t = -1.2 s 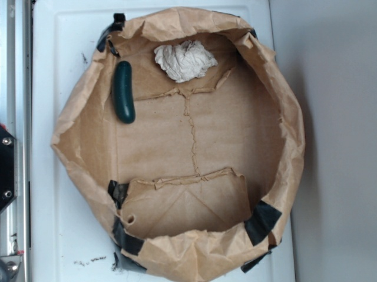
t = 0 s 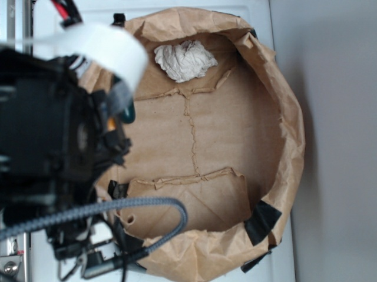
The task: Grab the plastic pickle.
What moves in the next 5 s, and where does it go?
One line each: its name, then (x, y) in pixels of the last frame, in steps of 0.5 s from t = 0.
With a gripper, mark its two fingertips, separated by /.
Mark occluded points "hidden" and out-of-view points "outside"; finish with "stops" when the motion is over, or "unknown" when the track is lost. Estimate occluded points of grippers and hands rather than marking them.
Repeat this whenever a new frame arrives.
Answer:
black robot gripper: (100, 118)/(106, 167) (128, 97)/(141, 145) (149, 76)/(172, 118) (150, 66)/(180, 101) (146, 68)/(177, 103) (145, 74)/(177, 107) (145, 80)/(177, 111) (144, 85)/(176, 114) (162, 75)/(196, 102) (173, 68)/(208, 93) (153, 75)/(188, 98)

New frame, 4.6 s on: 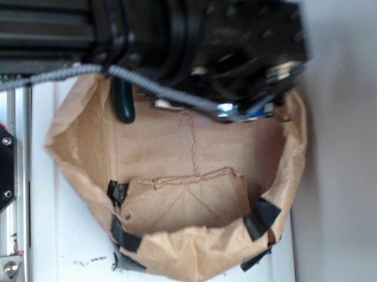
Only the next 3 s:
black robot gripper: (174, 68)/(209, 91) (148, 77)/(183, 100) (129, 80)/(163, 103) (119, 77)/(152, 98) (110, 87)/(144, 107) (110, 96)/(132, 109) (134, 97)/(153, 110)

